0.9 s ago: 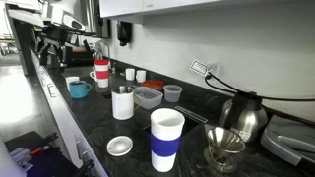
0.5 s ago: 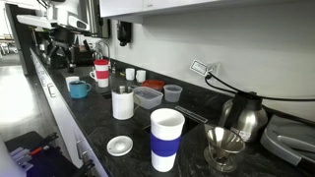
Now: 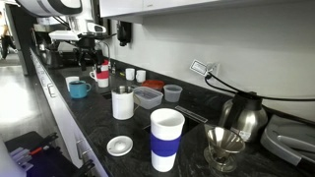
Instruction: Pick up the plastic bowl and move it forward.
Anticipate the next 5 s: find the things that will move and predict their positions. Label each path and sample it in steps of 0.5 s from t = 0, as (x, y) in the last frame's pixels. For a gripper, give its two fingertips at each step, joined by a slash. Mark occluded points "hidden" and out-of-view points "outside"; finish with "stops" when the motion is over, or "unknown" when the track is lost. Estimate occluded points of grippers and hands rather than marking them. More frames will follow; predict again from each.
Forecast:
clear rectangular plastic bowl: (148, 97) (148, 97) (148, 97) (148, 97) (148, 97) (148, 97) (148, 97) (148, 97) (147, 97) (139, 92) (128, 86)
black robot gripper: (83, 70)/(98, 72) (93, 71)/(107, 73) (105, 74)/(118, 76) (116, 78)/(128, 80) (127, 82)/(137, 83) (129, 83)/(139, 84) (130, 85)/(140, 86) (134, 88)/(139, 89) (135, 88)/(137, 90) (127, 85)/(129, 86) (115, 80)/(117, 81)

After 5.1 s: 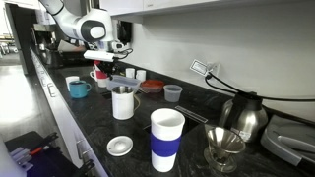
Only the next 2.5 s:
clear rectangular plastic bowl: (124, 85) (114, 88) (104, 93) (99, 96) (96, 99) (95, 101)
black robot gripper: (110, 79)/(112, 80) (99, 81)/(101, 82) (89, 86)/(91, 87) (81, 89)/(83, 90) (77, 94)/(81, 94) (72, 95)/(85, 96)

